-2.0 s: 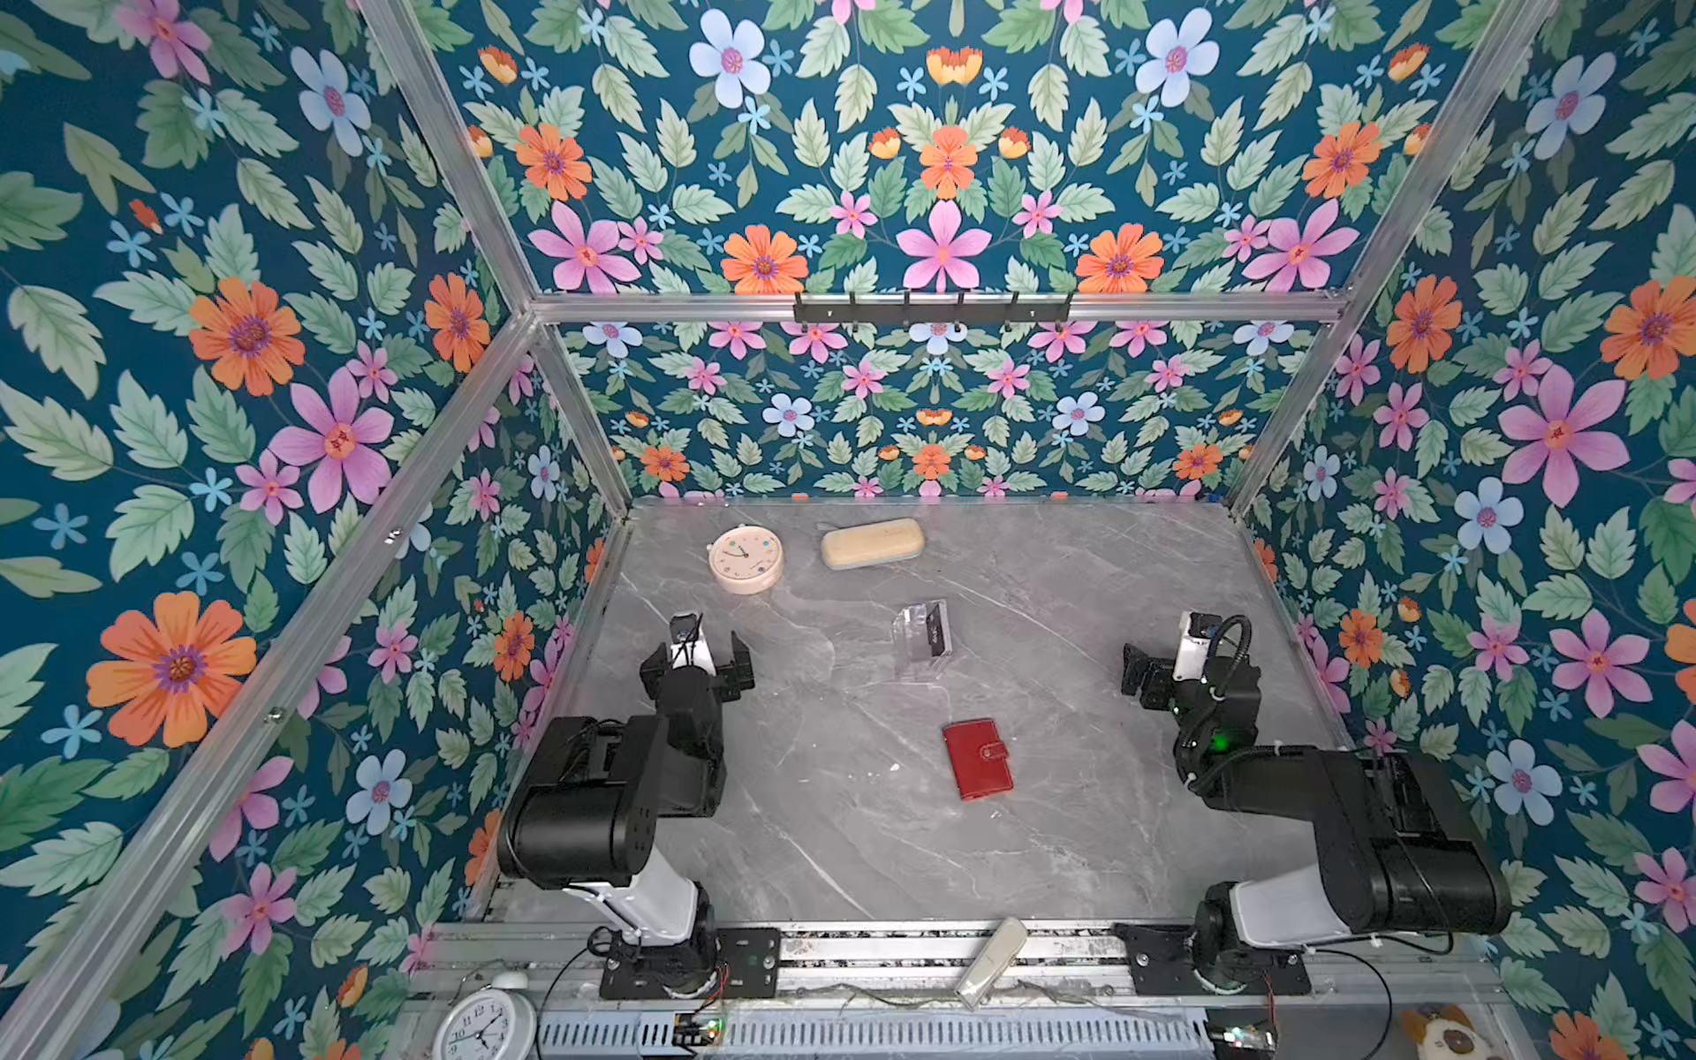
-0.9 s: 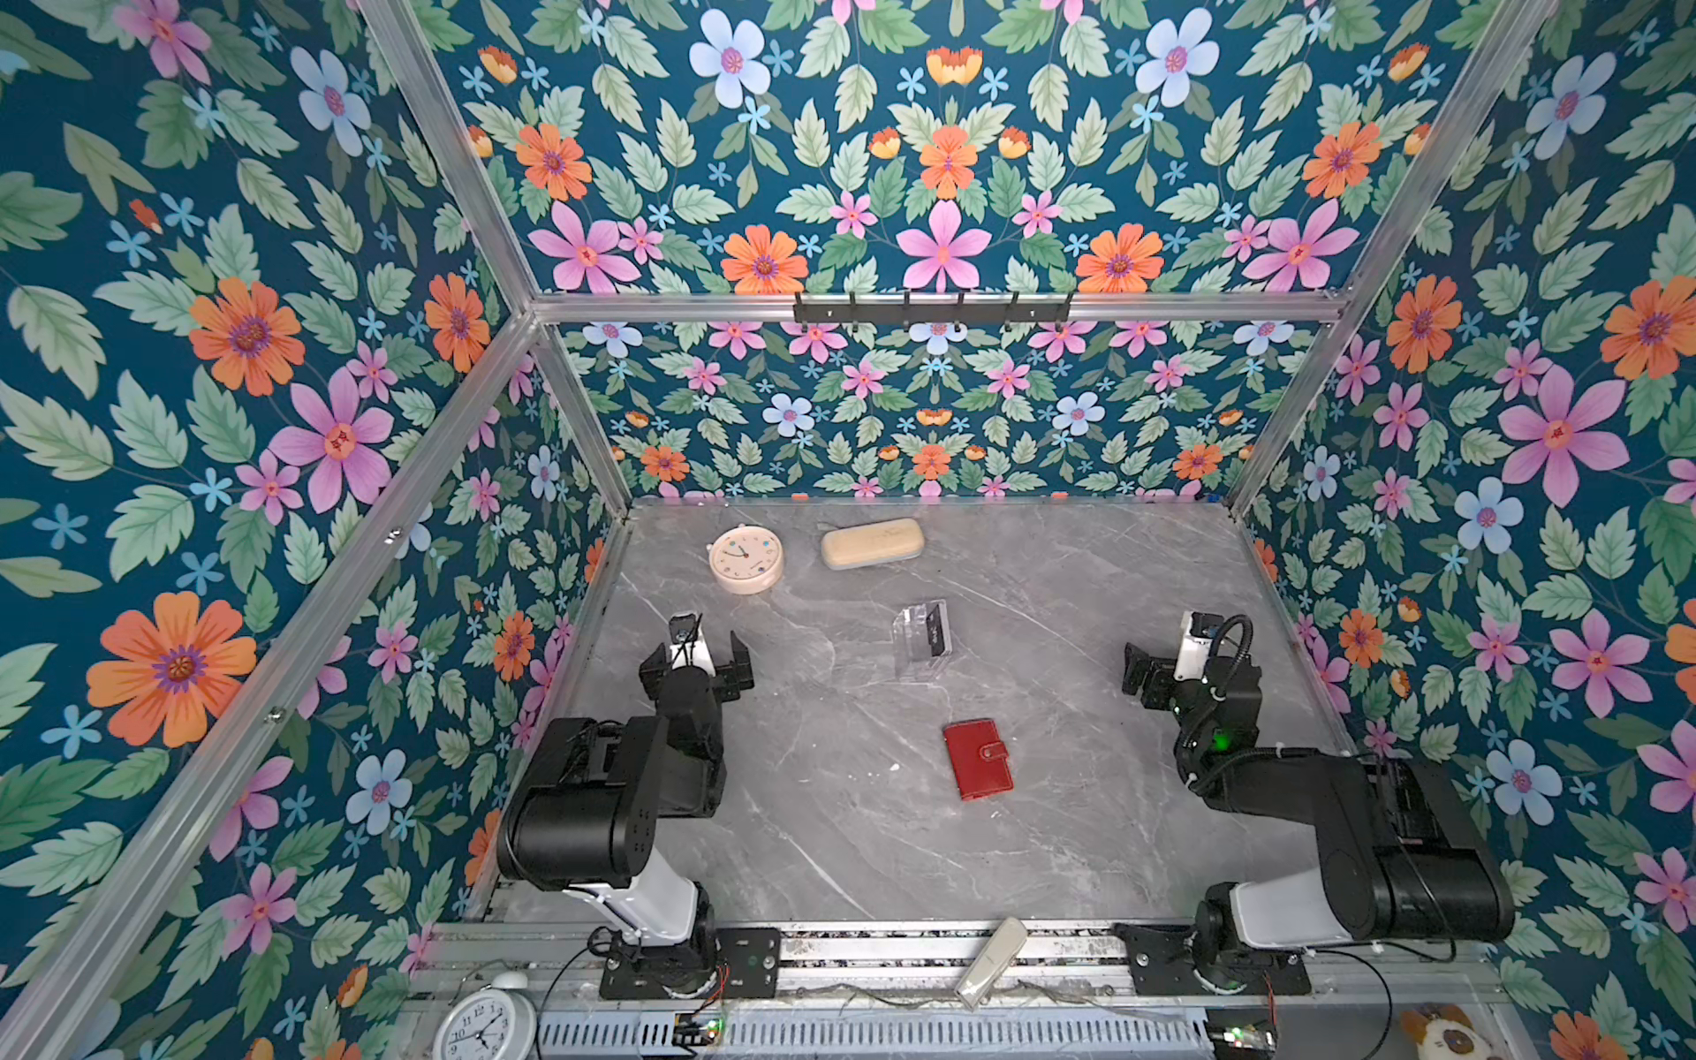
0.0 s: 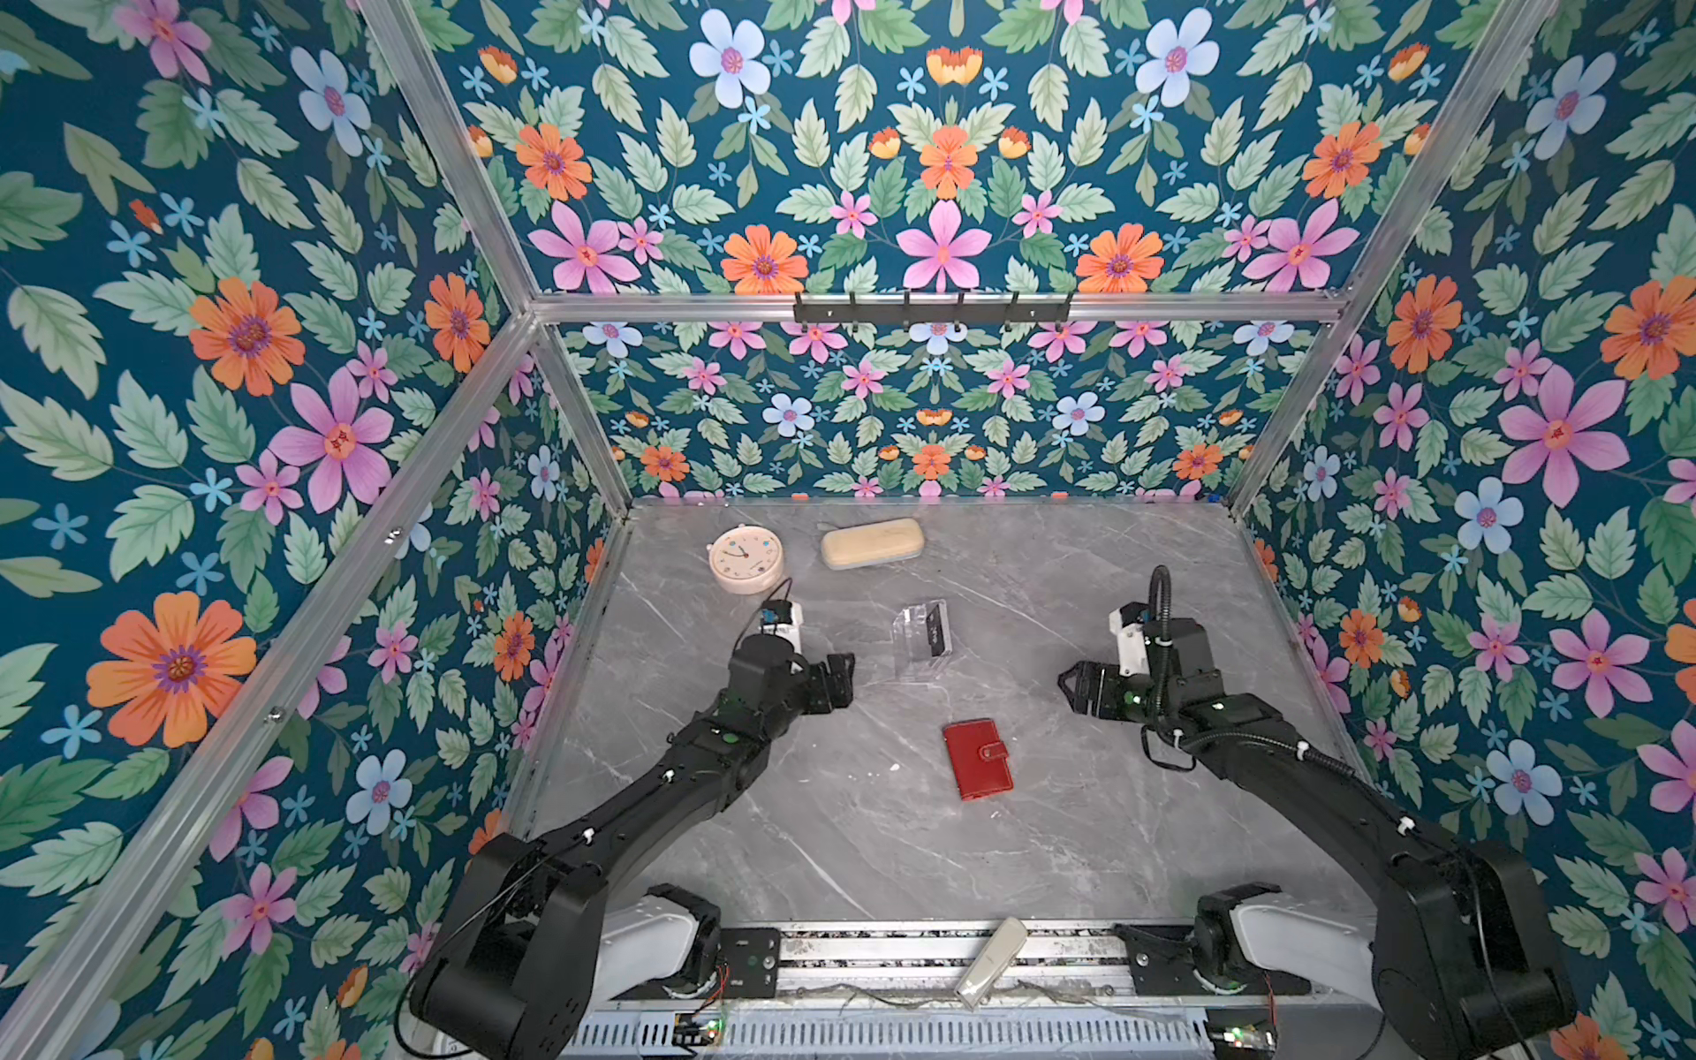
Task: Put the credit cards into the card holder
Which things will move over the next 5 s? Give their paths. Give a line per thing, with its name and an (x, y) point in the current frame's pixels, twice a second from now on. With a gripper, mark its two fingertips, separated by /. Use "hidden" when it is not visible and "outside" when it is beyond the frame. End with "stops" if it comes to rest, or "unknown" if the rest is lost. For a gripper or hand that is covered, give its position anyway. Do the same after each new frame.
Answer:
robot's left gripper: (801, 662)/(853, 658) (915, 726)/(949, 727) (941, 744)/(966, 743) (954, 746)/(961, 745) (953, 747)/(959, 747) (948, 748)/(954, 747) (946, 746)/(951, 746) (933, 741)/(956, 740) (942, 740)/(973, 743) stops
robot's right gripper: (1060, 680)/(1107, 685) (1017, 746)/(1033, 745) (999, 754)/(1012, 753) (998, 747)/(1015, 745) (967, 752)/(989, 748) (965, 750)/(980, 746) (978, 744)/(979, 744) (998, 739)/(999, 739) (995, 727)/(996, 727) stops

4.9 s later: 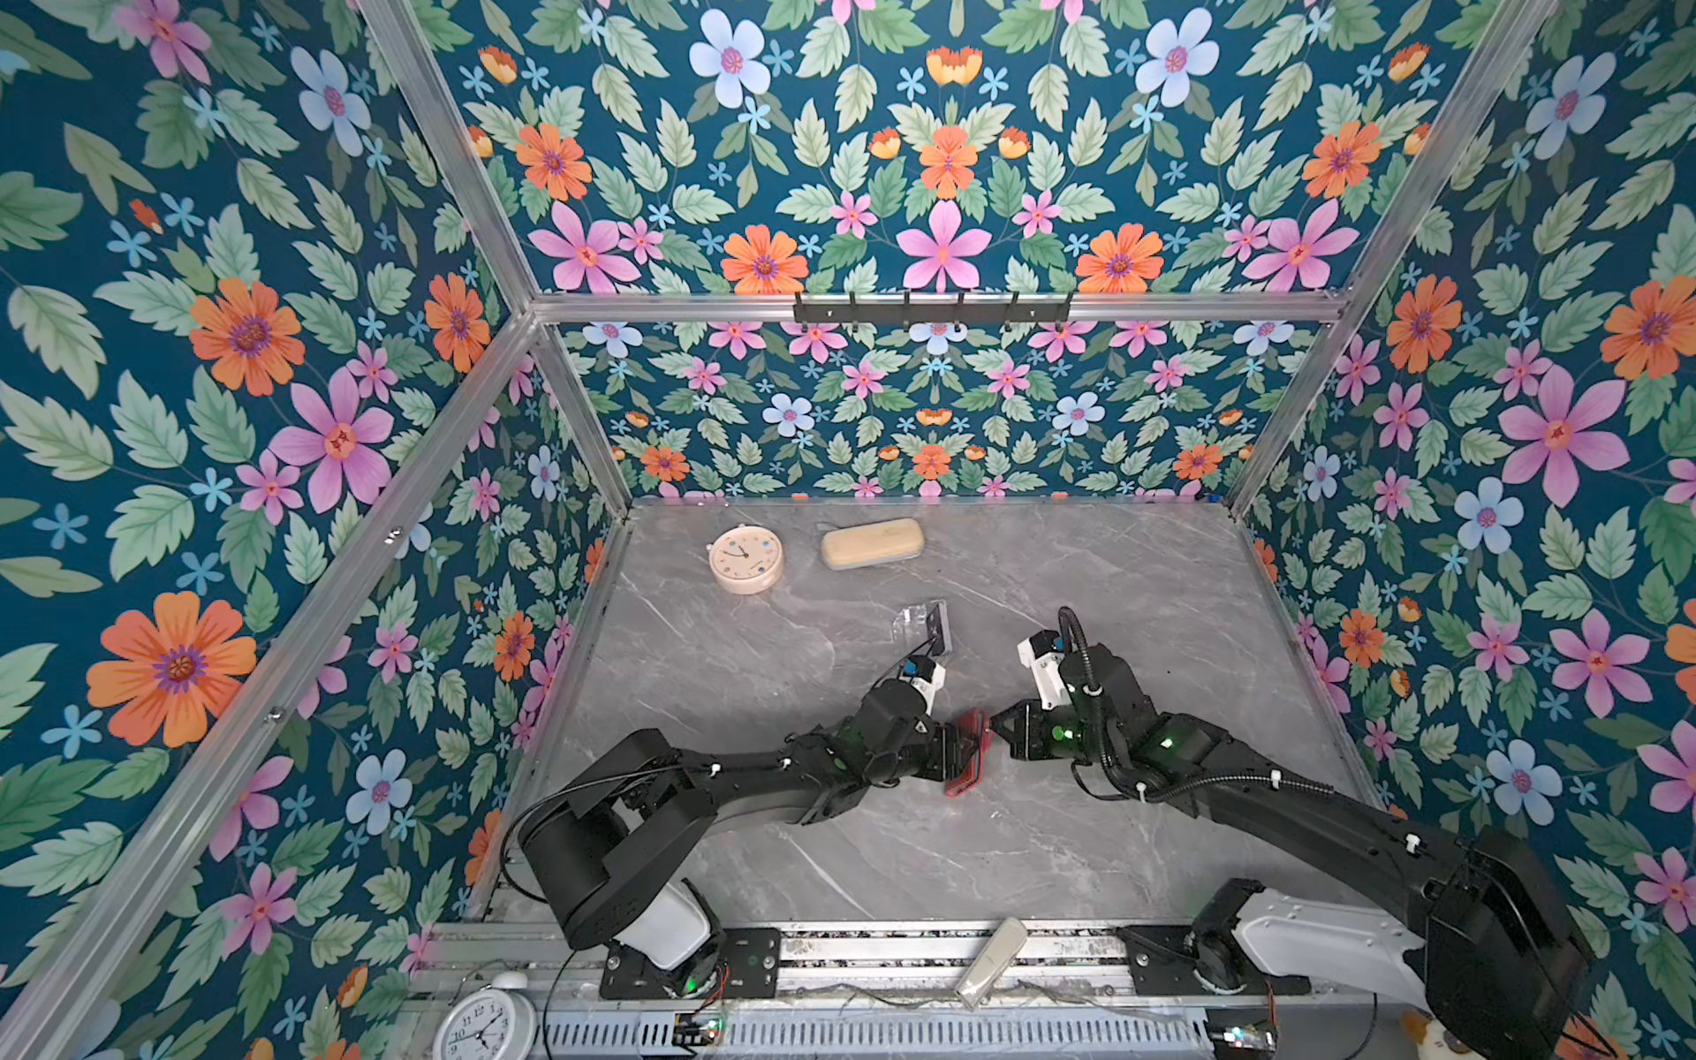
robot's left gripper: (950, 738)/(978, 742) (947, 733)/(965, 735) (922, 734)/(926, 734) (894, 756)/(894, 755) (868, 741)/(895, 738) (897, 726)/(920, 730) (898, 746)/(916, 747) (923, 736)/(940, 738) (937, 742)/(955, 744) (943, 747)/(959, 748) (954, 749)/(954, 749)

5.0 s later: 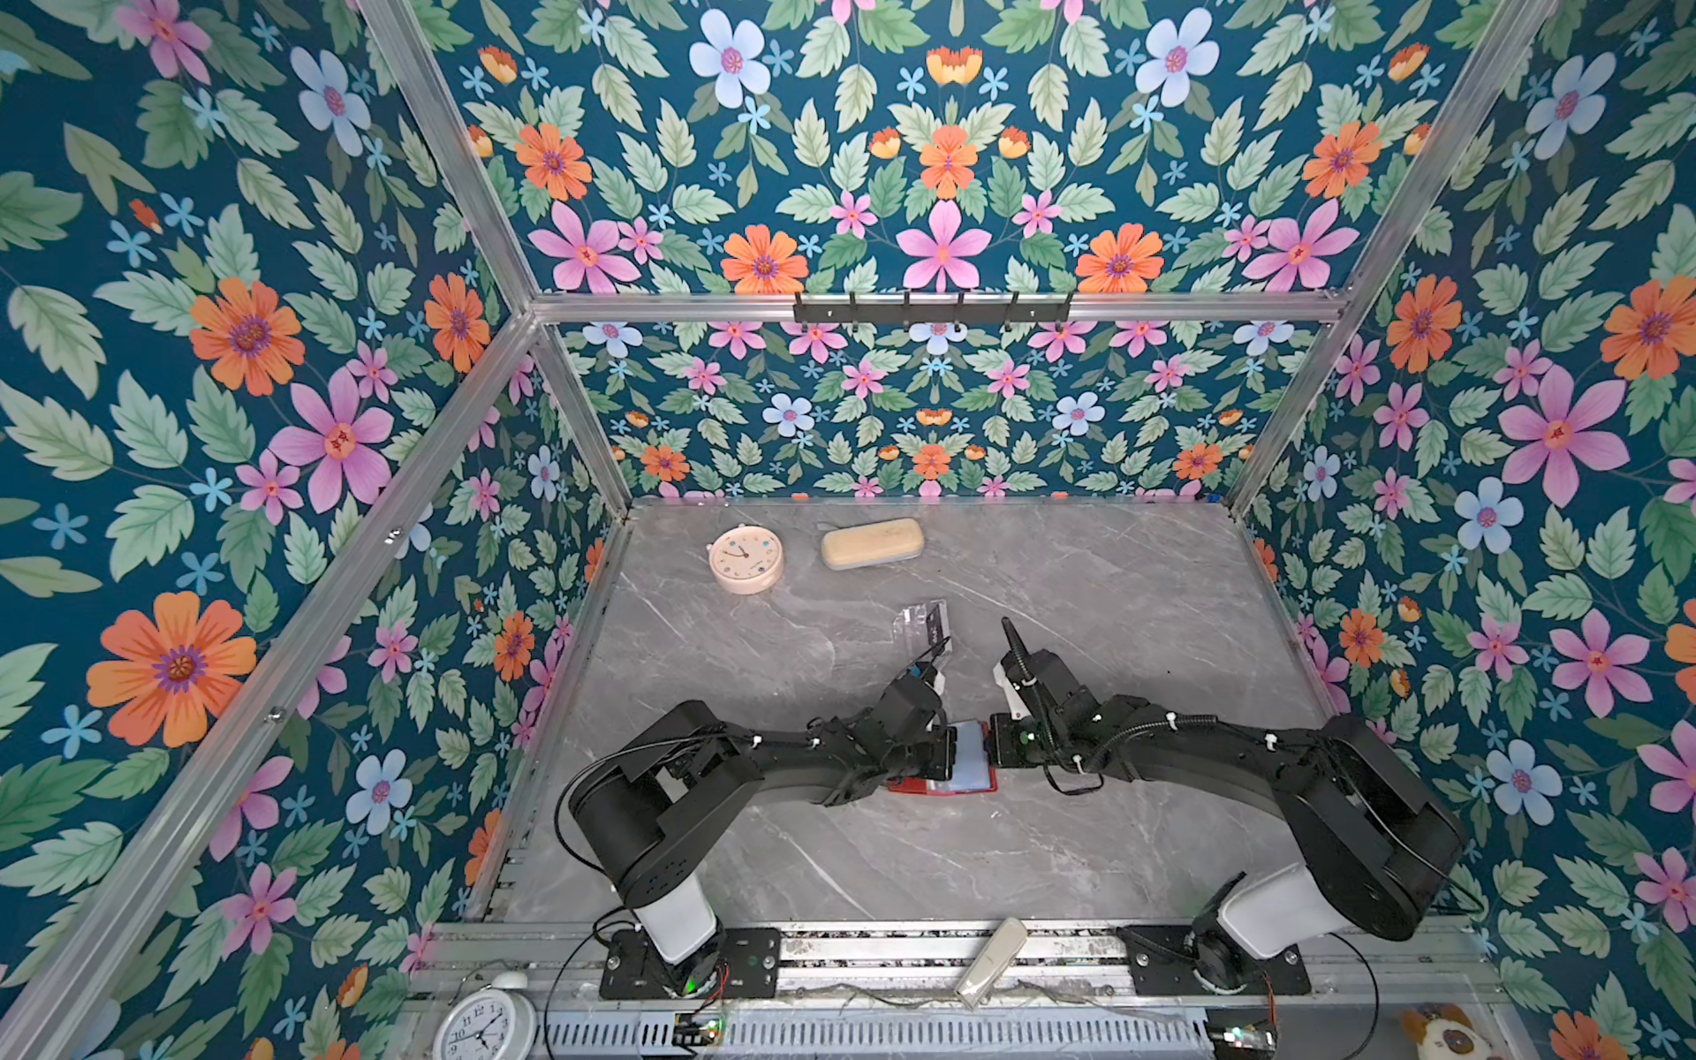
robot's left gripper: (954, 749)/(954, 749) (946, 745)/(946, 745) (944, 743)/(944, 743) (934, 738)/(949, 740) (898, 721)/(918, 723) (911, 738)/(921, 739) (890, 753)/(900, 754) (876, 711)/(901, 713) (860, 652)/(885, 650) (885, 634)/(909, 631) (892, 636)/(910, 634)
robot's right gripper: (985, 746)/(986, 746) (996, 735)/(1017, 735) (982, 747)/(991, 746) (956, 752)/(966, 750) (933, 753)/(947, 752) (935, 759)/(938, 758) (934, 755)/(941, 754) (951, 708)/(960, 707) (946, 649)/(967, 647) (938, 635)/(962, 633) (935, 628)/(956, 626)

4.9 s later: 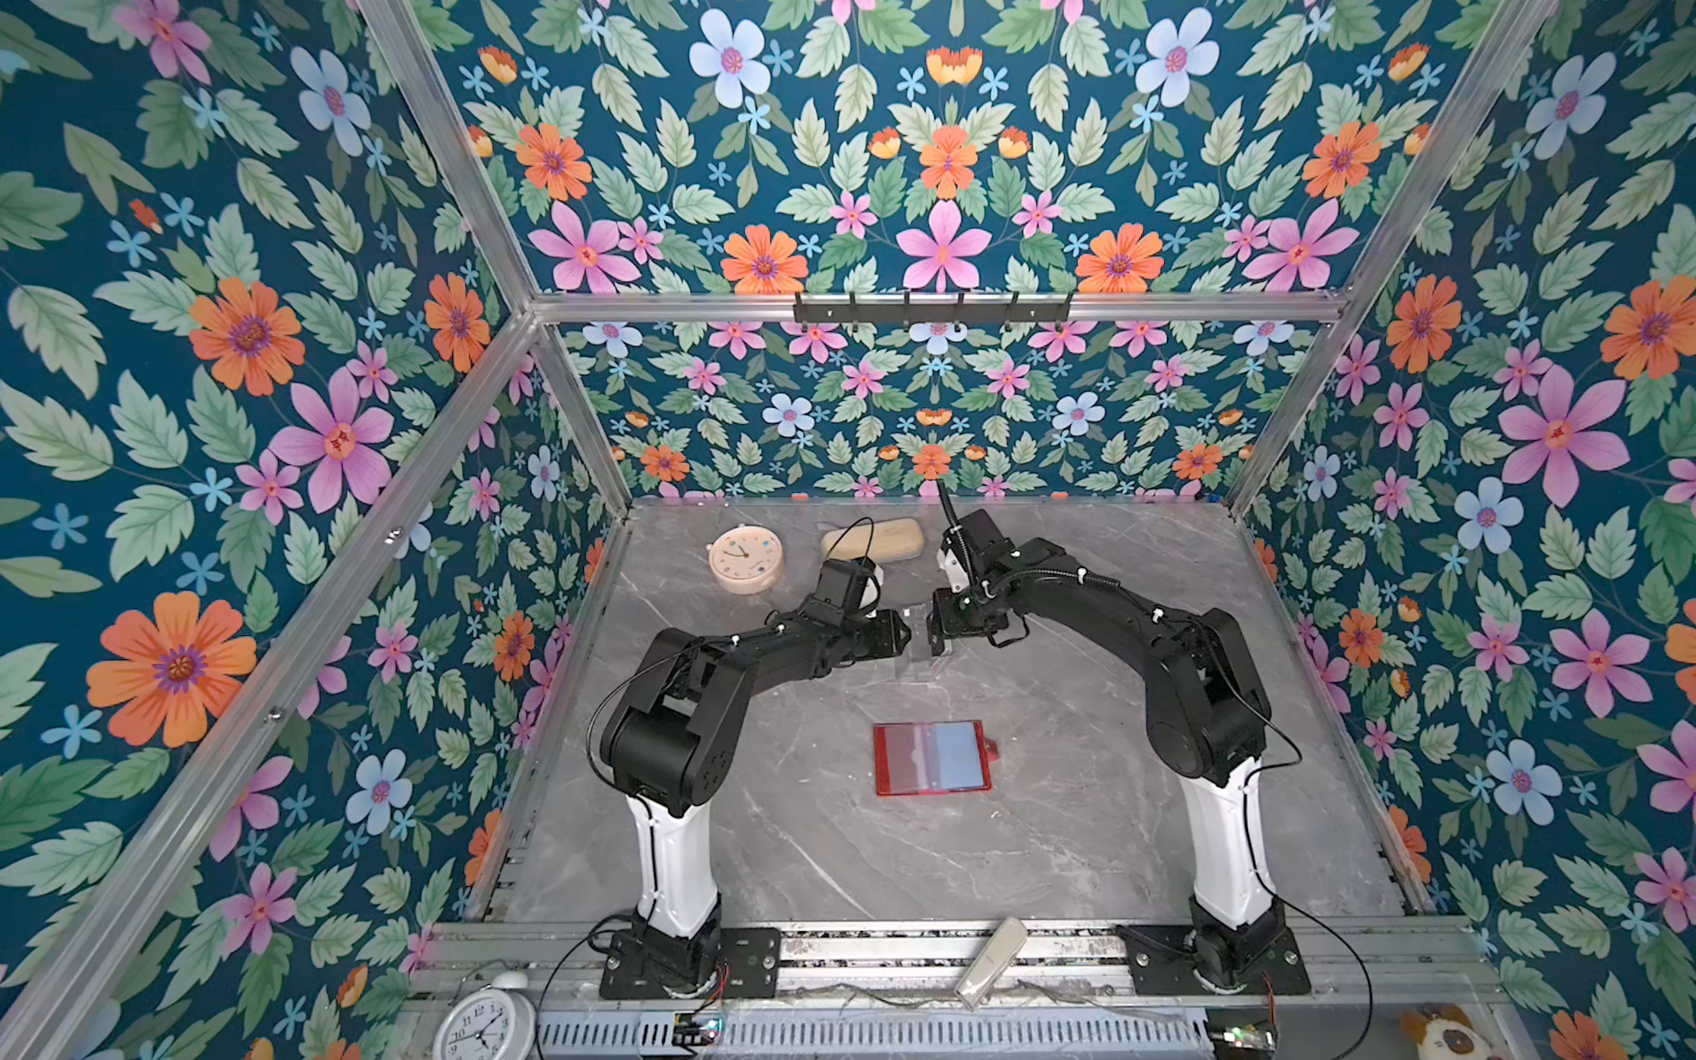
black credit card: (936, 631) (936, 631) (936, 631) (936, 631) (936, 631) (936, 631) (935, 628) (934, 621) (949, 628) (963, 677) (962, 733)
robot's left gripper: (892, 636)/(910, 633) (893, 641)/(909, 638) (893, 643)/(909, 639) (893, 643)/(909, 639) (893, 642)/(909, 638) (893, 641)/(908, 637) (893, 640)/(908, 636) (891, 641)/(909, 636) (882, 633)/(910, 627) (857, 674)/(887, 671) (858, 755)/(877, 753)
robot's right gripper: (934, 628)/(955, 626) (936, 630)/(955, 628) (936, 630)/(955, 627) (937, 627)/(956, 624) (940, 623)/(956, 620) (944, 619)/(950, 617) (944, 616)/(947, 615) (942, 617)/(943, 616) (954, 611)/(955, 611) (974, 661)/(975, 661) (973, 732)/(974, 732)

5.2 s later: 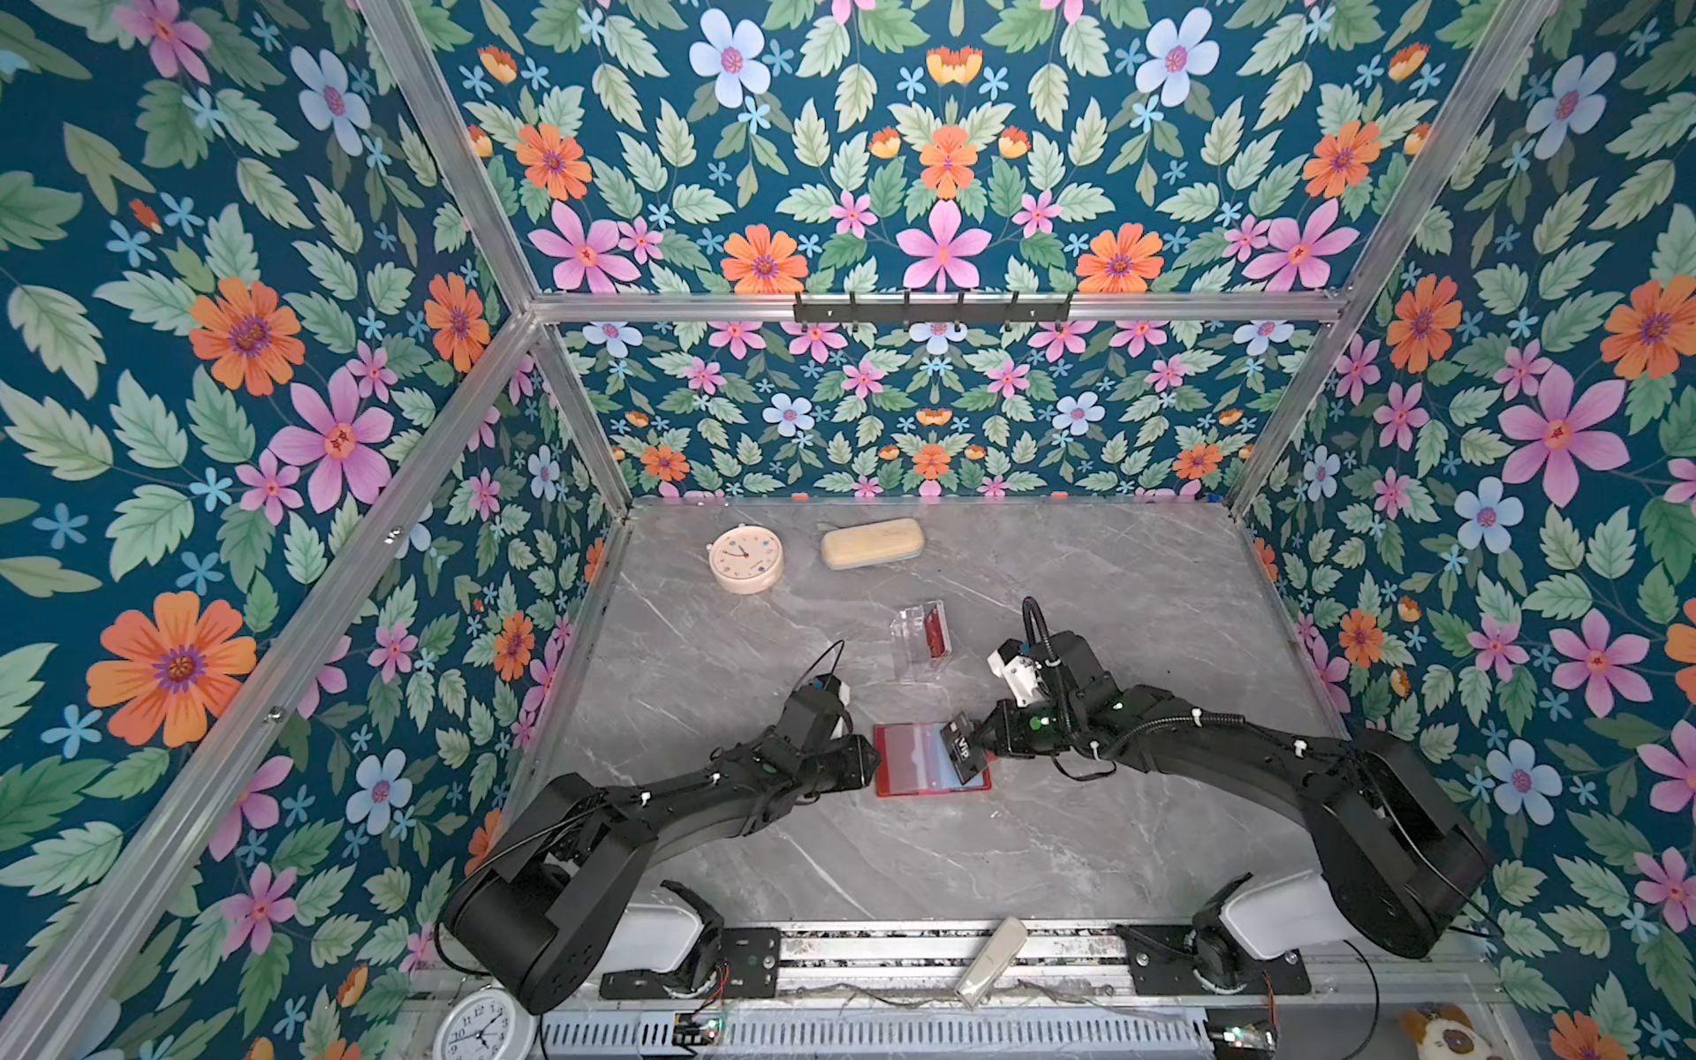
black credit card: (959, 750) (950, 750) (944, 753) (938, 753) (936, 753) (930, 753) (930, 753) (930, 753) (928, 753) stops
robot's right gripper: (971, 739)/(971, 739) (959, 742)/(960, 742) (951, 745)/(952, 745) (946, 741)/(947, 741) (944, 743)/(944, 743) (938, 744)/(941, 745) (931, 745)/(952, 747) (950, 738)/(957, 738) stops

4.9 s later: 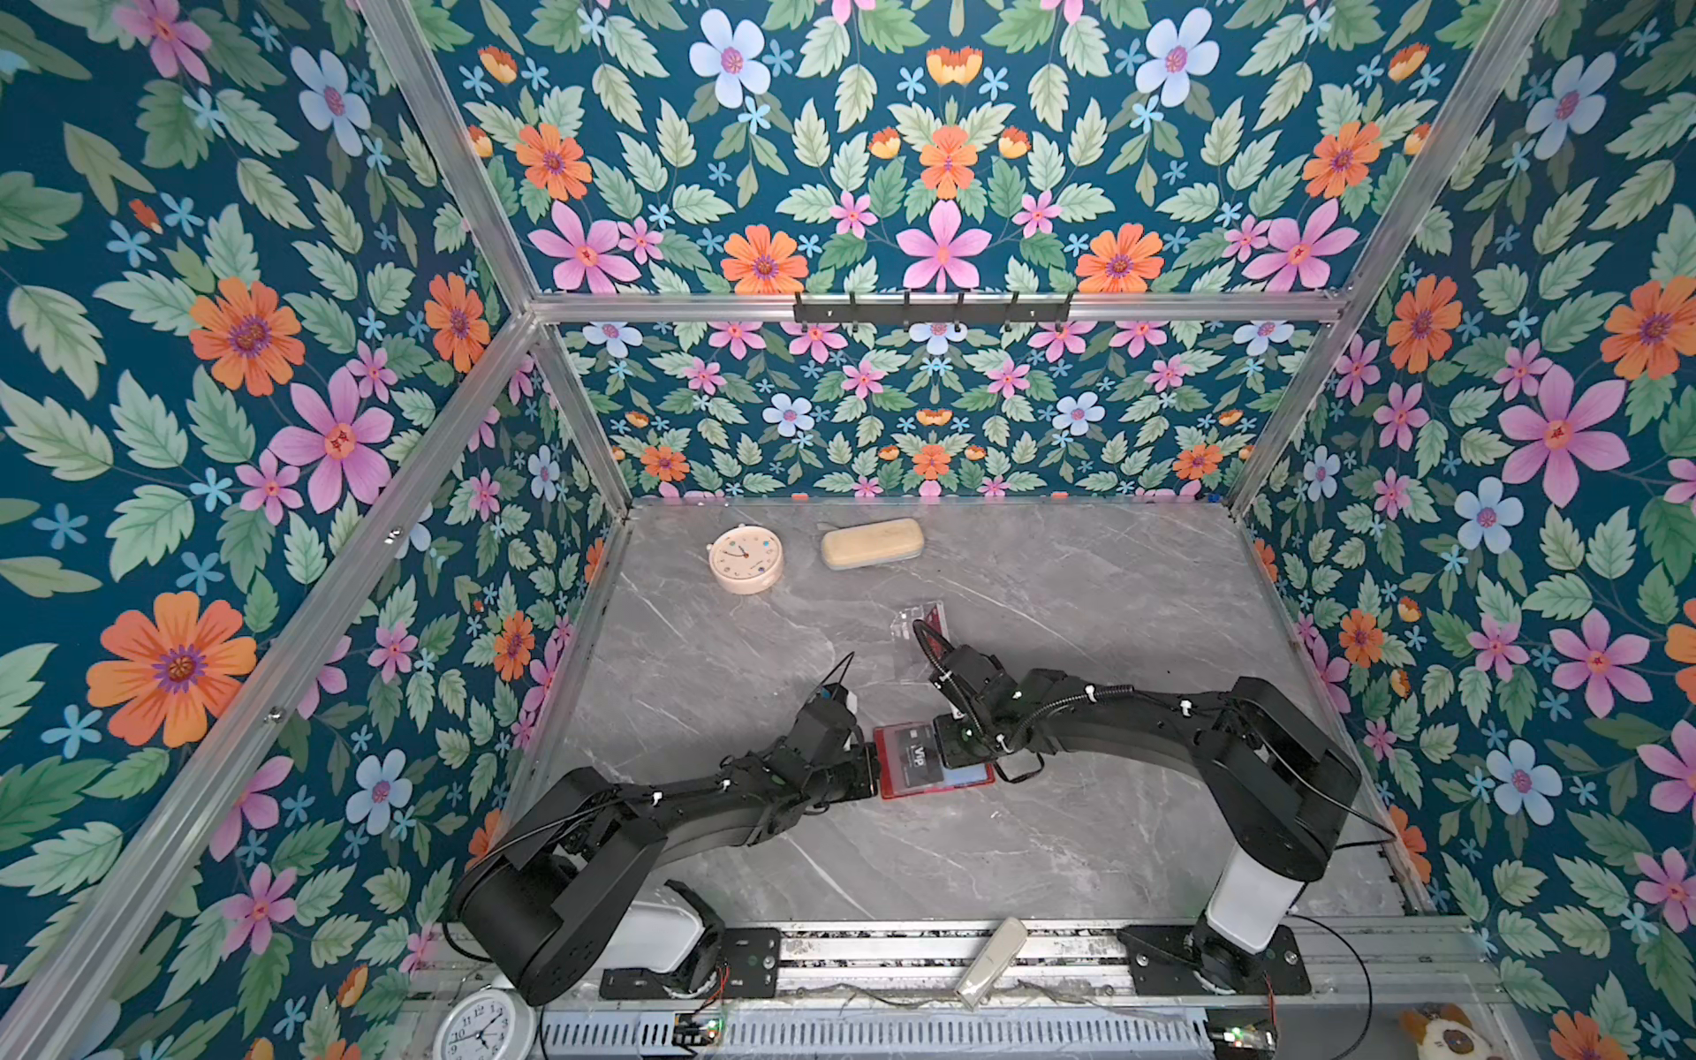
robot's left gripper: (877, 768)/(877, 768) (876, 768)/(876, 768) (876, 768)/(876, 768) (869, 766)/(876, 765) (887, 732)/(906, 732) (930, 741)/(947, 743) (937, 744)/(954, 746) (946, 747)/(948, 747) (942, 744)/(942, 744) (937, 744)/(944, 745) (900, 721)/(918, 723)
robot's right gripper: (945, 748)/(954, 746) (938, 750)/(947, 748) (933, 754)/(947, 750) (931, 755)/(951, 750) (970, 745)/(986, 744) (977, 757)/(989, 756) (975, 756)/(986, 756) (976, 756)/(986, 756) (985, 748)/(992, 748) (955, 747)/(969, 746) (921, 746)/(936, 746)

